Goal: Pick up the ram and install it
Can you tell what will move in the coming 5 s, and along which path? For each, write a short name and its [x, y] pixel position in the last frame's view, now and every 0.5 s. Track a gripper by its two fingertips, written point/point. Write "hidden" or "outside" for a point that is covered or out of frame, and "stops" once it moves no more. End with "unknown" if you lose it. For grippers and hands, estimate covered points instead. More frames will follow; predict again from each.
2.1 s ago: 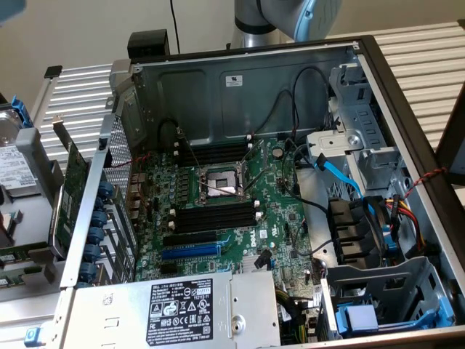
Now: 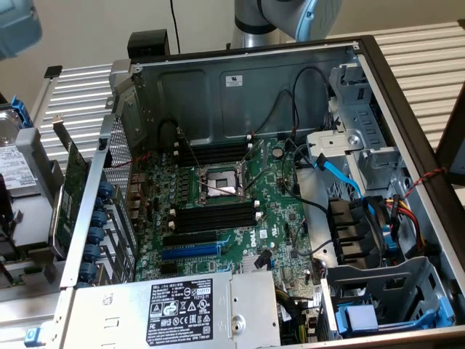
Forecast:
green RAM stick: [6, 275] [6, 275] [6, 275] [6, 275] [6, 268] [6, 256] [6, 244] [6, 233] [6, 220] [7, 206] [8, 191]
black two-finger gripper: [9, 246]/[7, 227] [10, 254]/[9, 239] [10, 262]/[10, 252] [11, 271]/[11, 265] outside outside outside outside outside outside outside

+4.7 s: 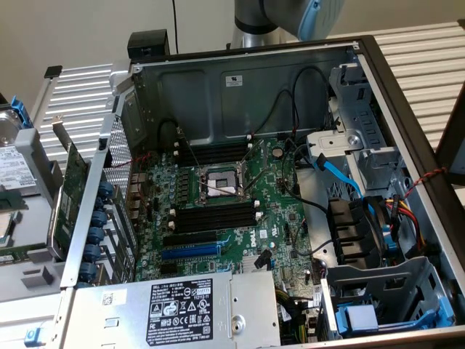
green RAM stick: [7, 201] [9, 184] [10, 167] [11, 150] [13, 134] [16, 125] [24, 121] [36, 117] [53, 111] [70, 105] [87, 99]
black two-finger gripper: outside outside outside outside outside [7, 124]/[8, 119] [24, 120]/[24, 116] [44, 116]/[45, 111] [63, 109]/[64, 105] [83, 102]/[83, 98] [102, 96]/[102, 91]

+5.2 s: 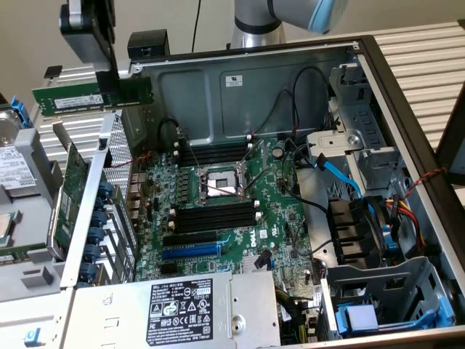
green RAM stick: [94, 97] [112, 95] [131, 92] [150, 90] [168, 88] [185, 86] [196, 84] [201, 80] [202, 80] [202, 81] [203, 85]
black two-finger gripper: [110, 93]/[110, 89] [128, 91]/[128, 87] [147, 89]/[147, 84] [166, 87]/[166, 82] [184, 84]/[184, 80] [201, 83]/[201, 78] [212, 80]/[212, 76] [217, 76]/[217, 73] [217, 76]/[217, 72] [217, 77]/[217, 74] [218, 82]/[218, 78]

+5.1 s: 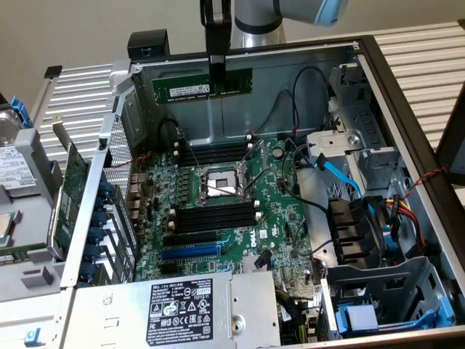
green RAM stick: [203, 86] [204, 93] [204, 100] [205, 107] [206, 113] [207, 119] [208, 123] [208, 126] [208, 129] [209, 134] [209, 138]
black two-finger gripper: [218, 83]/[218, 79] [219, 90]/[219, 87] [219, 98]/[219, 94] [220, 105]/[220, 101] [220, 112]/[220, 108] [221, 117]/[221, 113] [221, 122]/[221, 118] [221, 124]/[221, 120] [222, 127]/[222, 124] [222, 132]/[222, 128] [223, 136]/[223, 132]

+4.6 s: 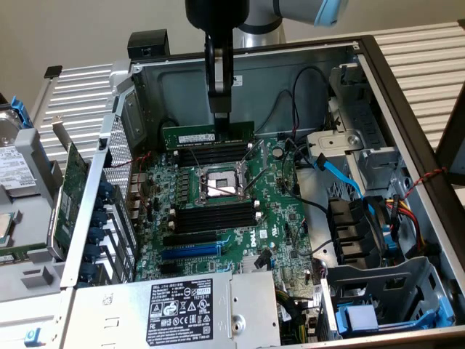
green RAM stick: [209, 135] [209, 138] [209, 142] [210, 145] [210, 151] [210, 157] [210, 162] [211, 166] [211, 168] [211, 171] [211, 175]
black two-finger gripper: [222, 133]/[222, 129] [223, 136]/[223, 133] [223, 139]/[223, 136] [223, 142]/[223, 139] [223, 149]/[223, 145] [223, 155]/[223, 151] [223, 161]/[223, 157] [223, 164]/[223, 160] [223, 166]/[223, 163] [224, 169]/[224, 166] [224, 173]/[224, 169]

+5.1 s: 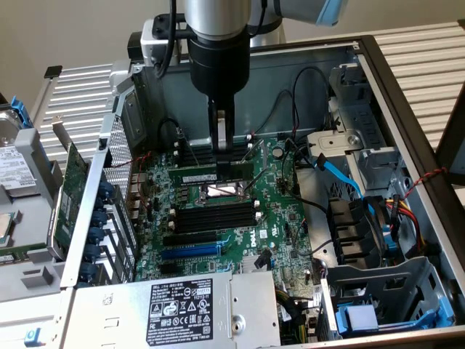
green RAM stick: [211, 175] [211, 177] [211, 179] [212, 181] [212, 184] [213, 187] [213, 189] [213, 192] [214, 195] [214, 198] [215, 200]
black two-finger gripper: [224, 174]/[224, 170] [224, 176]/[224, 172] [225, 177]/[225, 174] [225, 180]/[225, 176] [225, 182]/[225, 179] [225, 185]/[225, 181] [225, 188]/[225, 184] [225, 191]/[225, 187] [226, 194]/[226, 190] [226, 196]/[226, 192] [226, 199]/[226, 195]

